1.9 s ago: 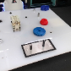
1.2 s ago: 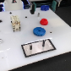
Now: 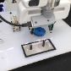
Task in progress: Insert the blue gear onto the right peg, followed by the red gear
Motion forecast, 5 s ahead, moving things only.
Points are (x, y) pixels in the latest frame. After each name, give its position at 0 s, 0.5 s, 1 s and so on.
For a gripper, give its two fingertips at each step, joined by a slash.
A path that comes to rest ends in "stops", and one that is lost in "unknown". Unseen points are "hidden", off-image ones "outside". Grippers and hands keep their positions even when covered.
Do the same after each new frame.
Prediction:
blue gear: (39, 32) (39, 32) (40, 32) (42, 30) (46, 28) (49, 30) (48, 35) (46, 39) (45, 41) (45, 40) (46, 40)
gripper: (27, 36)/(46, 34) (26, 38)/(45, 35) (27, 37)/(44, 36) (31, 35)/(44, 34) (34, 31)/(49, 30) (38, 32)/(54, 30) (35, 40)/(52, 38) (30, 46)/(48, 44) (31, 46)/(48, 44) (31, 46)/(48, 44) (31, 45)/(49, 43)

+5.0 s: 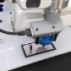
blue gear: (46, 40) (45, 42) (44, 44) (44, 45) stops
gripper: (31, 45)/(49, 43) (31, 48)/(48, 46) (30, 53)/(47, 51) (31, 53)/(47, 51) (29, 43)/(54, 40) (31, 32)/(53, 29) (30, 24)/(50, 22) (32, 20)/(50, 19) (34, 22)/(51, 21) (35, 27)/(51, 26) (35, 27)/(50, 26)

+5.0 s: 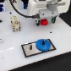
red gear: (44, 22) (45, 21) (46, 21) (47, 19) (47, 18) (49, 20) (50, 27) (50, 35) (49, 39) (49, 38) (48, 38)
gripper: (35, 27)/(50, 26) (37, 27)/(48, 26) (41, 24)/(48, 24) (41, 19)/(50, 18) (39, 18)/(49, 18) (40, 23)/(51, 22) (41, 30)/(53, 29) (41, 41)/(53, 39) (38, 46)/(50, 44) (39, 44)/(50, 43) (38, 42)/(50, 41)

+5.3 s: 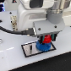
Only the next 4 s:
red gear: (47, 39) (46, 39) (46, 40) (46, 40) (46, 40) (46, 40) (46, 40) (46, 41) (45, 43)
gripper: (36, 45)/(48, 43) (37, 43)/(49, 41) (35, 44)/(47, 43) (34, 46)/(46, 44) (35, 46)/(46, 45) (35, 46)/(46, 45) (35, 46)/(46, 45) (34, 50)/(45, 49) (34, 50)/(45, 49)

